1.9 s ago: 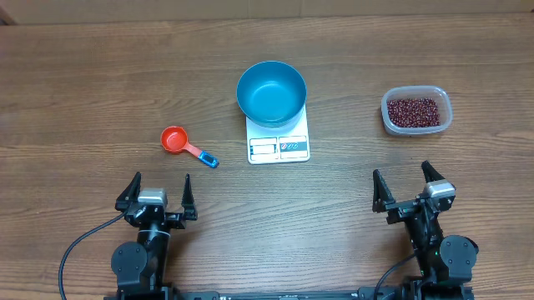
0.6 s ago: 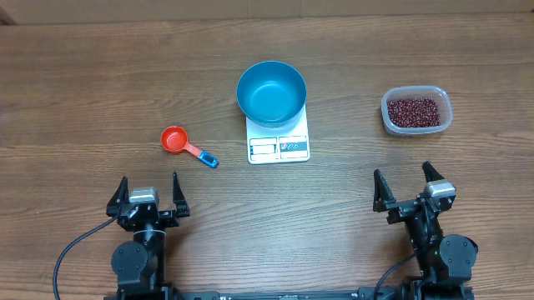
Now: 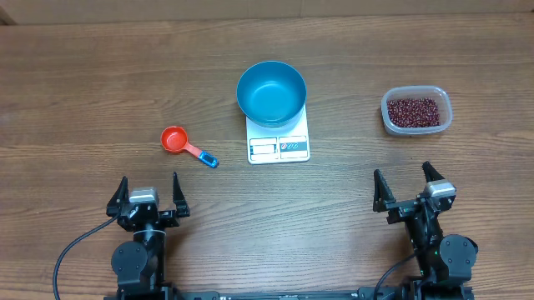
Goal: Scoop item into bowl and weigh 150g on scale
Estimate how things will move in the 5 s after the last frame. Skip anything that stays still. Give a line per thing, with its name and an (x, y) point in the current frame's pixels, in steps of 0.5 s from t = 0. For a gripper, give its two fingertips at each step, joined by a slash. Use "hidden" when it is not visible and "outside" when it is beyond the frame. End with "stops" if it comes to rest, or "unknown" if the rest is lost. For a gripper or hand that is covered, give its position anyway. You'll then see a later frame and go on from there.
robot's left gripper: (128, 178)/(174, 175) (128, 178)/(174, 175) (128, 178)/(174, 175) (128, 178)/(174, 175) (123, 179)/(170, 174) (119, 184)/(165, 175) (107, 205)/(155, 190) (119, 177)/(164, 158) (147, 179)/(172, 158) (160, 159)/(172, 138) (174, 152)/(174, 152)

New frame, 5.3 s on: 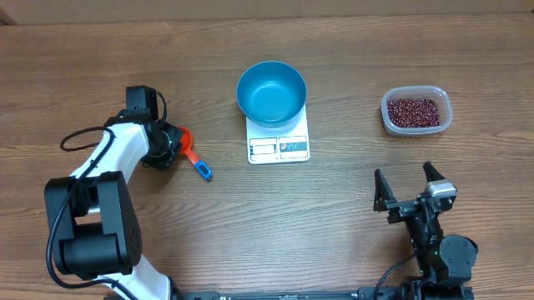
red scoop with blue handle: (188, 150) (178, 122) (203, 135) (223, 145) (248, 150) (273, 150) (276, 150) (277, 150) (277, 150) (292, 145) (310, 138)
robot's left gripper: (175, 151)/(175, 151) (164, 125)/(164, 125) (182, 145)/(182, 145) (206, 148)/(206, 148) (228, 153)/(228, 153) (253, 156)/(253, 155) (259, 154)/(259, 154) (260, 156)/(260, 156) (262, 157)/(262, 157) (263, 159)/(263, 157) (246, 174)/(259, 143)
robot's right gripper: (379, 171)/(424, 163) (383, 167)/(427, 161) (358, 189)/(363, 182) (357, 181)/(362, 179) (337, 164)/(341, 167) (298, 178)/(303, 174) (292, 162)/(297, 160) (295, 159)/(297, 158) (295, 159)/(297, 158) (294, 160)/(294, 160) (325, 146)/(325, 146)

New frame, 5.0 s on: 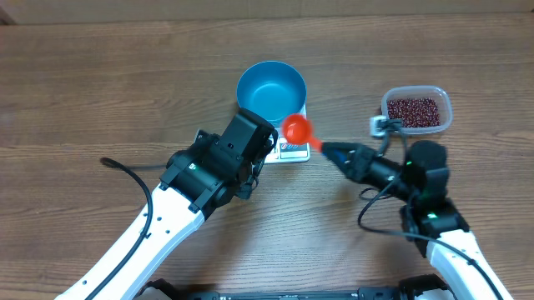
red scoop with blue handle: (310, 138) (333, 133) (357, 128) (380, 123) (380, 123) (381, 123) (381, 123) (381, 123) (381, 124) (379, 126) (371, 136)
robot's left gripper: (246, 174)/(259, 143) (276, 141)/(276, 141) (292, 143)/(293, 143) (287, 150)/(287, 150) (285, 146)/(286, 146) (284, 144)/(284, 144) (285, 144)/(285, 144) (284, 145)/(284, 145) (283, 145)/(283, 145) (285, 155)/(285, 155) (257, 119)/(264, 120)
robot's right gripper: (325, 146)/(325, 146) (385, 132)/(385, 132) (387, 131)/(387, 131) (389, 131)/(389, 131) (389, 131)/(389, 131) (390, 131)/(390, 131) (390, 131)/(390, 131) (390, 131)/(390, 131) (390, 131)/(390, 131) (388, 134)/(388, 134) (374, 149)/(374, 149)

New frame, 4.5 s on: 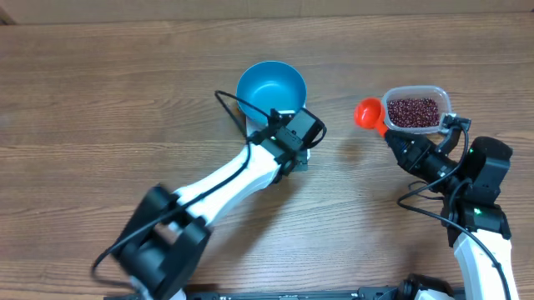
red scoop with blue handle: (379, 126) (371, 136) (375, 138) (379, 138) (379, 140) (377, 146) (382, 140) (422, 123) (435, 112) (436, 108) (427, 113)
robot's left gripper: (285, 155)/(285, 155) (257, 119)/(264, 120) (195, 147)/(245, 154) (171, 137)/(214, 160) (184, 149)/(220, 179) (184, 134)/(216, 169) stops
robot's right gripper: (388, 134)/(388, 134) (374, 149)/(374, 149) (387, 142)/(387, 143) (387, 146)/(387, 146) (387, 147)/(387, 147) (385, 151)/(385, 151) (387, 148)/(387, 148) (428, 130)/(428, 130) (448, 114)/(448, 114) (438, 116)/(438, 116) (426, 123)/(426, 123)

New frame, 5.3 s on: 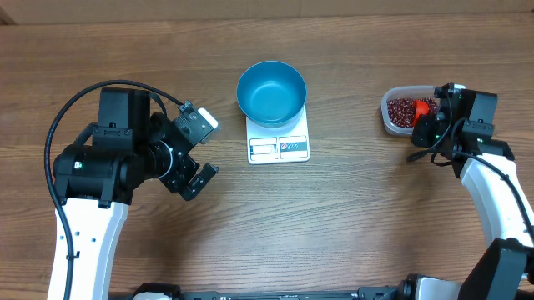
red scoop with blue handle: (422, 117) (424, 117) (425, 118) (428, 118) (430, 116) (423, 111) (389, 106) (351, 100) (325, 97) (306, 96) (308, 92)
portion of red beans: (415, 112) (414, 111) (413, 111) (414, 110) (414, 109) (405, 103) (370, 99) (332, 95) (306, 92) (289, 89) (294, 84)
robot's right gripper: (419, 124)/(419, 124) (418, 125)/(418, 125) (425, 126)/(425, 126) (437, 125)/(437, 125) (439, 123)/(439, 123) (433, 119)/(433, 119) (407, 114)/(407, 114) (363, 105)/(363, 105) (344, 97)/(344, 97) (318, 99)/(318, 99) (318, 96)/(318, 96)

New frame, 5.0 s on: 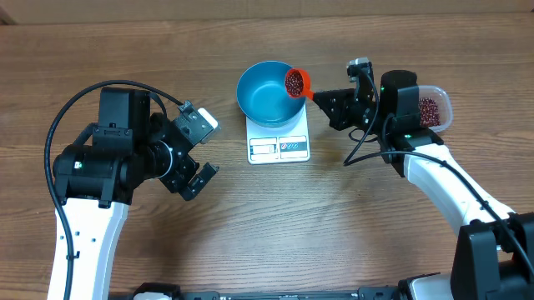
red scoop with blue handle: (308, 92) (303, 92) (295, 93) (293, 92) (295, 89) (297, 88) (336, 82) (425, 76) hidden hidden hidden
portion of red beans: (294, 84) (285, 90) (278, 99) (274, 105) stops
robot's right gripper: (318, 96)/(318, 96) (307, 98)/(307, 98) (306, 98)/(306, 98) (303, 98)/(303, 98) (304, 98)/(304, 98) (304, 95)/(304, 95) (337, 80)/(337, 80) (437, 89)/(437, 89) (437, 98)/(437, 98) (432, 112)/(432, 112) (422, 117)/(422, 117)

